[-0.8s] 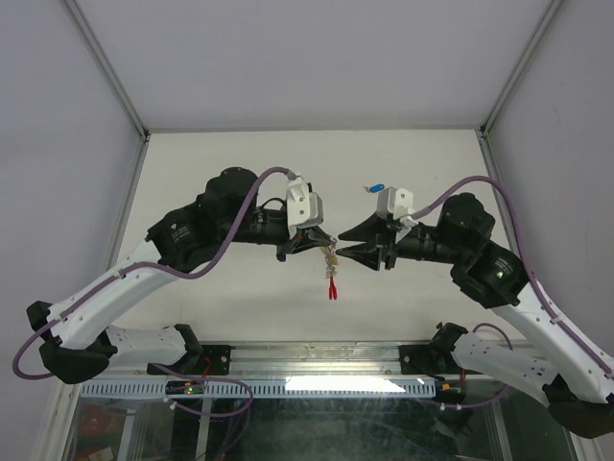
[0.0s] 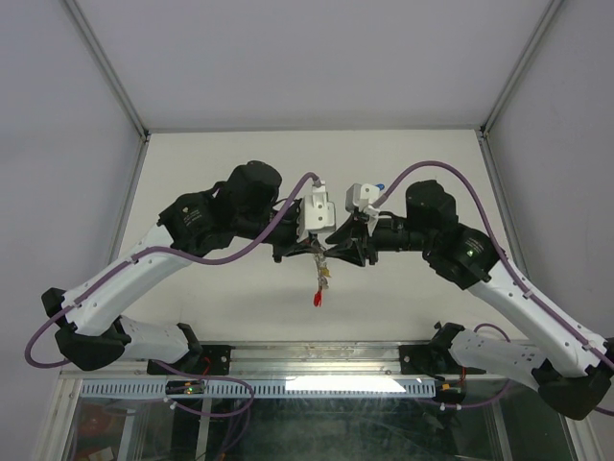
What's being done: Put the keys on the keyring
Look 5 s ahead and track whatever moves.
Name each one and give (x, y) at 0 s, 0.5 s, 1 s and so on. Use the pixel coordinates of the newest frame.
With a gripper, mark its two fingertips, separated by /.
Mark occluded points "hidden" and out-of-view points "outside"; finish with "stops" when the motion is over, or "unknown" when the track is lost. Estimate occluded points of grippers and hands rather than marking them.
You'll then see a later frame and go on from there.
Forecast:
metal keyring with red handle and tagged keys: (320, 278) (323, 276) (324, 273) (321, 263) (336, 248) (347, 251) (329, 256) (331, 264) stops
robot's left gripper: (321, 250)/(321, 252) (321, 251)/(321, 252) (318, 235)/(319, 243) (314, 222)/(317, 236) (297, 198)/(311, 217) (282, 195)/(308, 218) (269, 196)/(298, 216) (258, 204)/(289, 217) (235, 210)/(268, 208) (223, 209)/(256, 204) (199, 222)/(232, 213)
robot's right gripper: (324, 252)/(325, 242) (321, 251)/(321, 251) (323, 246)/(323, 246) (320, 237)/(320, 237) (340, 220)/(340, 220) (350, 227)/(350, 227) (321, 233)/(321, 233) (306, 238)/(310, 235) (317, 215)/(341, 209) (364, 214)/(398, 209) (387, 228)/(421, 225)

